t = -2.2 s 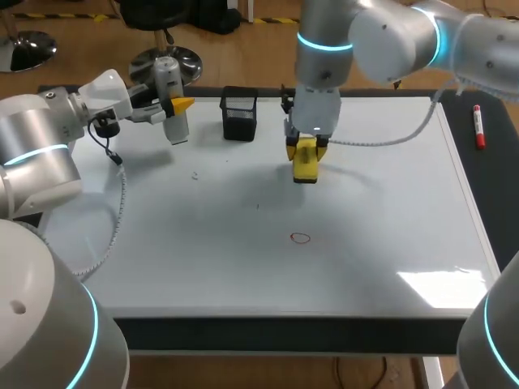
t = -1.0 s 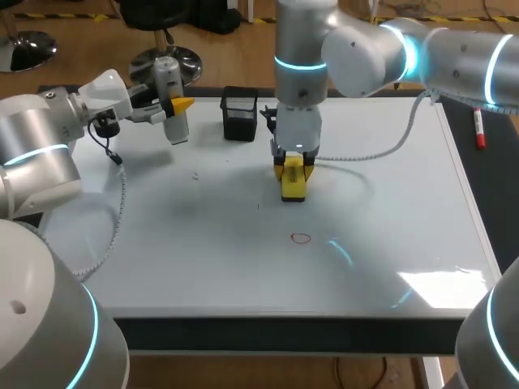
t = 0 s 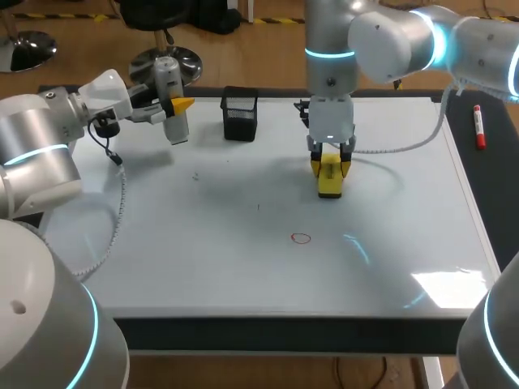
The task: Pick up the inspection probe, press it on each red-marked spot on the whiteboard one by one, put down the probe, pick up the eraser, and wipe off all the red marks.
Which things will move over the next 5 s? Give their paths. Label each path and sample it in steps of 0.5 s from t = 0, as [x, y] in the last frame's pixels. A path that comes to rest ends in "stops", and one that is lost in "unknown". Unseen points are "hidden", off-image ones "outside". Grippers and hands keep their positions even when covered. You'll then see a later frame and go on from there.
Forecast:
grey cylindrical inspection probe: [171, 100] [171, 100] [171, 100] [171, 100] [171, 100] [171, 100] [171, 100] [182, 105] [193, 109] [207, 116] [236, 134]
yellow whiteboard eraser: [330, 176] [336, 174] [343, 169] [355, 153] [369, 142] [380, 137] [391, 132] stops
robot's left gripper: [179, 91] [179, 91] [179, 91] [179, 91] [179, 91] [179, 91] [179, 91] [179, 91] [186, 91] [216, 105] [244, 124]
robot's right gripper: [332, 172] [337, 173] [345, 165] [358, 148] [372, 135] [388, 130] [393, 128] stops

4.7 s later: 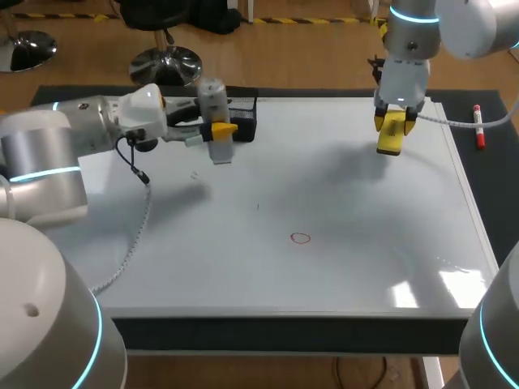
grey cylindrical inspection probe: [217, 122] [249, 142] [272, 161] [283, 174] [292, 187] [297, 193] [301, 197] [300, 199] [300, 198] [298, 188] [297, 179]
robot's left gripper: [226, 111] [260, 133] [285, 154] [302, 171] [306, 182] [312, 190] [314, 193] [313, 196] [313, 196] [314, 195] [310, 175]

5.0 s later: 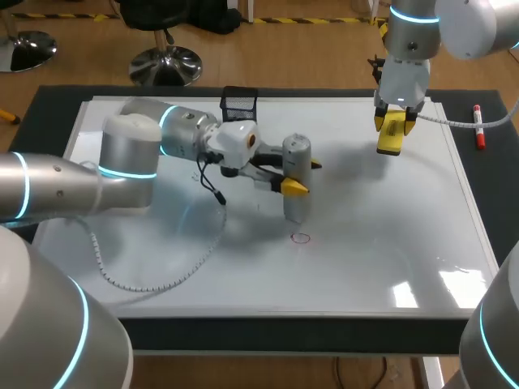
grey cylindrical inspection probe: [297, 179] [274, 142] [238, 116] [220, 110] [203, 105] [193, 101] stops
yellow whiteboard eraser: [392, 133] [392, 133] [392, 133] [392, 133] [392, 133] [390, 133] [378, 139] [349, 161] [327, 184] [310, 204] [292, 224]
robot's left gripper: [310, 175] [286, 137] [249, 110] [218, 97] [204, 94] stops
robot's right gripper: [394, 129] [394, 129] [394, 129] [394, 129] [394, 129] [394, 129] [378, 135] [346, 156] [326, 179] [301, 202] [286, 222]

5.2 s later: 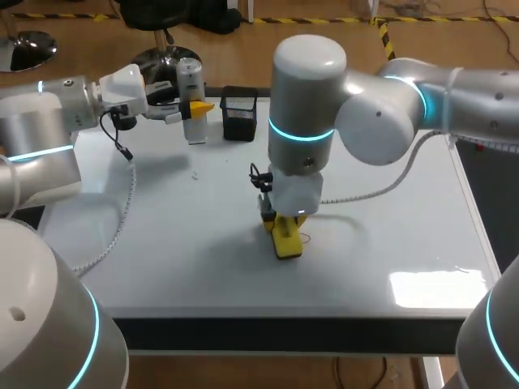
yellow whiteboard eraser: [285, 233] [288, 234] [290, 235] [293, 237] [304, 238] [315, 239] [322, 240] [328, 231] [342, 208] [356, 182] [367, 161]
robot's right gripper: [284, 226] [285, 229] [287, 231] [291, 231] [303, 233] [315, 234] [323, 235] [327, 229] [340, 204] [359, 176] [372, 155]

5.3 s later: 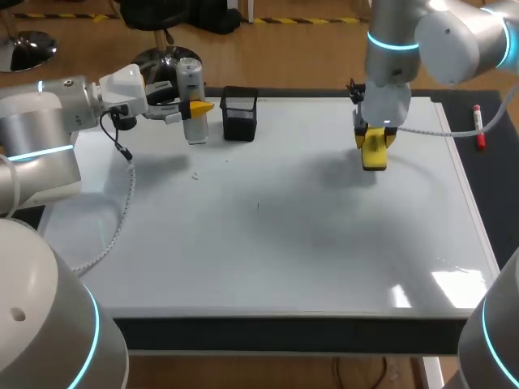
yellow whiteboard eraser: [374, 148] [374, 140] [373, 138] [363, 133] [343, 126] [325, 124] [316, 126] [311, 129] stops
robot's right gripper: [374, 145] [373, 135] [374, 135] [366, 130] [342, 121] [326, 120] [316, 122] [311, 126] [310, 127] [311, 126] [326, 116]

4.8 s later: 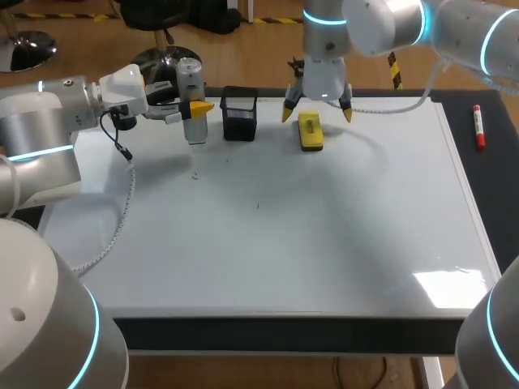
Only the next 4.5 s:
grey cylindrical inspection probe: [193, 101] [193, 101] [193, 101] [193, 101] [193, 101] [193, 101] [193, 101] [194, 100] [199, 88] [202, 77]
robot's left gripper: [202, 93] [202, 93] [202, 93] [202, 93] [202, 93] [202, 93] [202, 93] [202, 93] [209, 81] [214, 61]
robot's right gripper: [317, 121] [342, 106] [370, 87] [380, 71] [387, 69] [396, 71] stops

